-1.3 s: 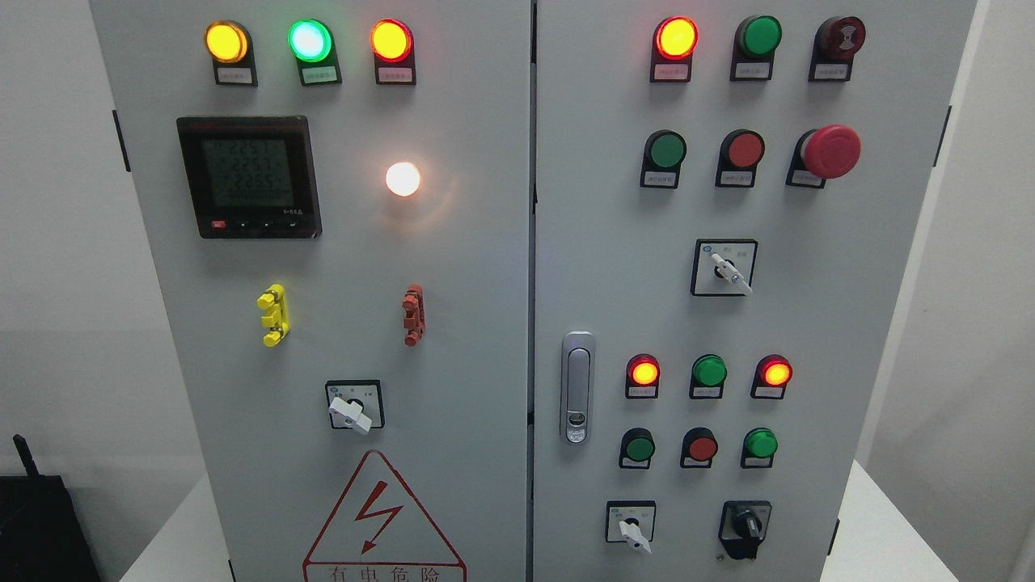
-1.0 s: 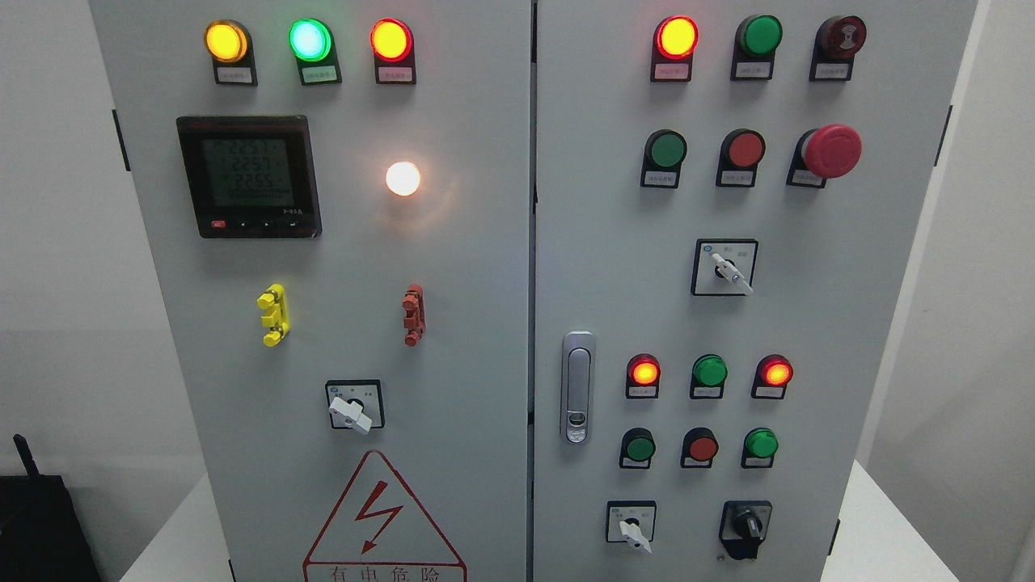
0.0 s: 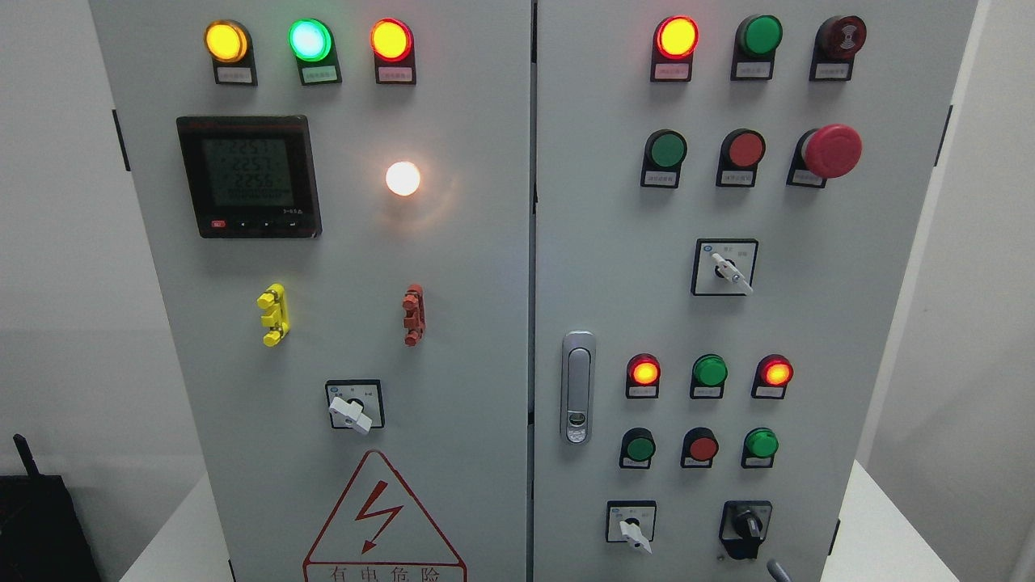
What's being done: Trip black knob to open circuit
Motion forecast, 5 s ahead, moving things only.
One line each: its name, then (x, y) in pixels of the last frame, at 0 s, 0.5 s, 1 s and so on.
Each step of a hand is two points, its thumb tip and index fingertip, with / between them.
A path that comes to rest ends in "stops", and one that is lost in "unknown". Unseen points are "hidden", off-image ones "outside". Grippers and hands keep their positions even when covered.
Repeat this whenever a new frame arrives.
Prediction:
robot hand: (767, 580)/(773, 564) (764, 580)/(768, 558) (761, 580)/(762, 549) (758, 580)/(758, 548) (755, 580)/(755, 548) (752, 580)/(752, 548) (749, 580)/(749, 550) stops

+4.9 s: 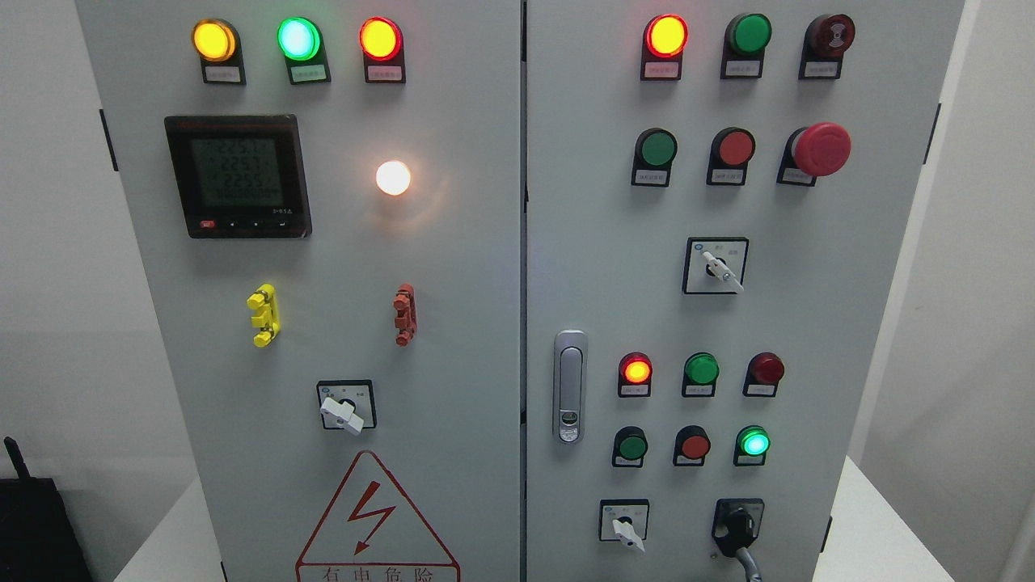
robot hand: (742, 580)/(741, 551) (743, 580)/(743, 551) (744, 580)/(744, 551) (747, 580)/(747, 551) (752, 580)/(752, 550) (758, 580)/(758, 548) (766, 580)/(768, 548) (773, 580)/(775, 551) (784, 580)/(789, 564) outside outside

